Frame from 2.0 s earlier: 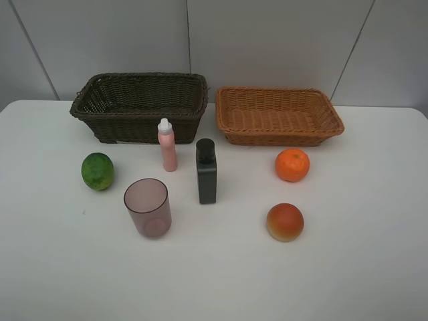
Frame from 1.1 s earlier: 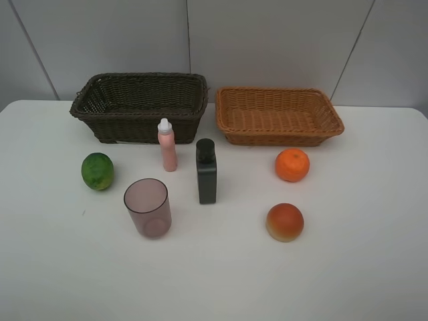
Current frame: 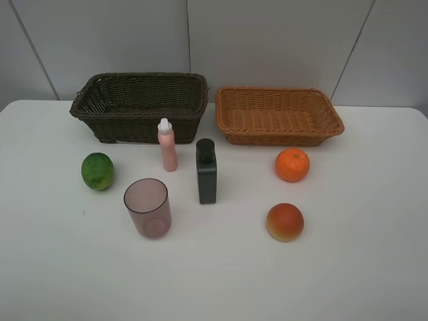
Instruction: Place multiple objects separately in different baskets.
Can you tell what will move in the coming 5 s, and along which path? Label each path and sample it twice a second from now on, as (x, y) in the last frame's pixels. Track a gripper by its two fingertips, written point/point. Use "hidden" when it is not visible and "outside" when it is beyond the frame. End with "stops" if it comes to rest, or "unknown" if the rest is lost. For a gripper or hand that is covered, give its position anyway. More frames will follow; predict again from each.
orange: (292, 165) (292, 165) (292, 165) (292, 165) (292, 165) (292, 165) (292, 165) (291, 164) (296, 144) (302, 124) (304, 95)
right gripper: outside (345, 130)/(397, 131) (286, 146)/(331, 149) (275, 151)/(321, 153) (270, 158)/(315, 159) (268, 167)/(313, 168) (267, 172)/(311, 172) (272, 172)/(309, 171) (276, 152)/(314, 150) (280, 133)/(320, 128) (282, 106)/(321, 101)

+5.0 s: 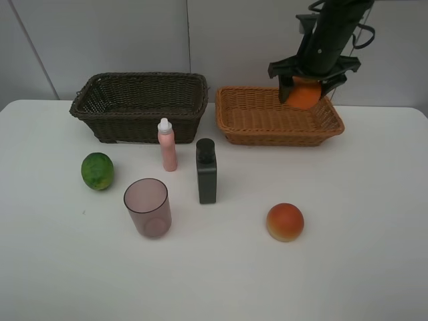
orange: (304, 92) (289, 102) (285, 114) stops
right gripper: (282, 103)/(320, 98) (271, 110)/(304, 106) (269, 121)/(300, 116) (266, 115)/(303, 111) (257, 108)/(300, 101) (262, 140)/(312, 130) (261, 190)/(319, 177) (257, 215)/(316, 205) (257, 220)/(312, 215) (257, 226)/(310, 223) (257, 232)/(310, 227)

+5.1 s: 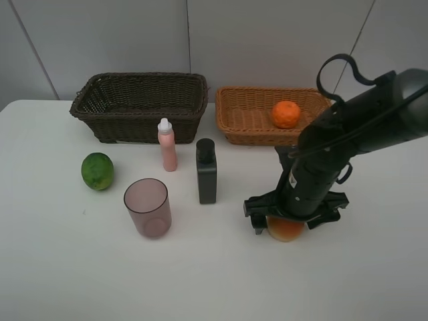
red-yellow peach: (285, 222) (285, 222) (283, 223) (281, 225) (281, 225) (279, 186) (281, 116) (267, 115) (253, 113) (246, 116) (244, 118)
right gripper: (257, 233)/(310, 228) (256, 231)/(307, 225) (261, 229)/(302, 225) (263, 230)/(301, 225) (263, 231)/(300, 226) (259, 193)/(298, 185) (262, 122)/(300, 114) (251, 119)/(284, 113) (239, 115)/(269, 112) (234, 113)/(271, 110) (226, 116)/(270, 111)

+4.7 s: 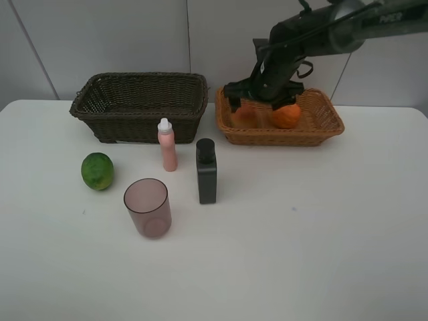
black rectangular bottle: (207, 172) (207, 172) (207, 172) (207, 172) (207, 172) (207, 172) (209, 172) (210, 172) (205, 155) (197, 94) (177, 56)
right gripper: (233, 112)/(274, 110) (221, 118)/(267, 112) (205, 128)/(257, 118) (185, 139)/(243, 132) (178, 144)/(234, 143) (182, 161)/(232, 159) (196, 167)/(223, 166) (199, 169)/(221, 167) (194, 150)/(216, 148) (185, 85)/(208, 80) (166, 51)/(187, 47)

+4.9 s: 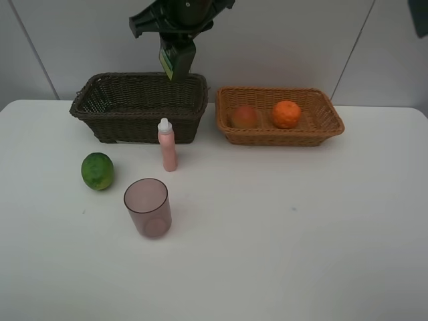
black rectangular bottle: (178, 52) (174, 78) (170, 99) (170, 104) stops
right gripper: (167, 45)/(187, 41) (164, 77)/(183, 73) (160, 99)/(183, 94) (154, 87)/(194, 78) (173, 80)/(220, 71) (231, 89)/(278, 83) (323, 104)/(374, 100) (375, 100)/(427, 98) outside outside outside

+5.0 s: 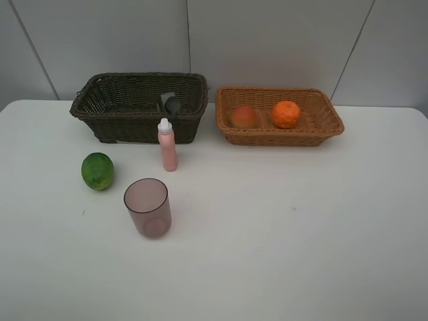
left gripper: outside outside outside outside outside outside outside outside (20, 136)/(71, 146) (68, 130)/(115, 138) (107, 133)/(151, 139)

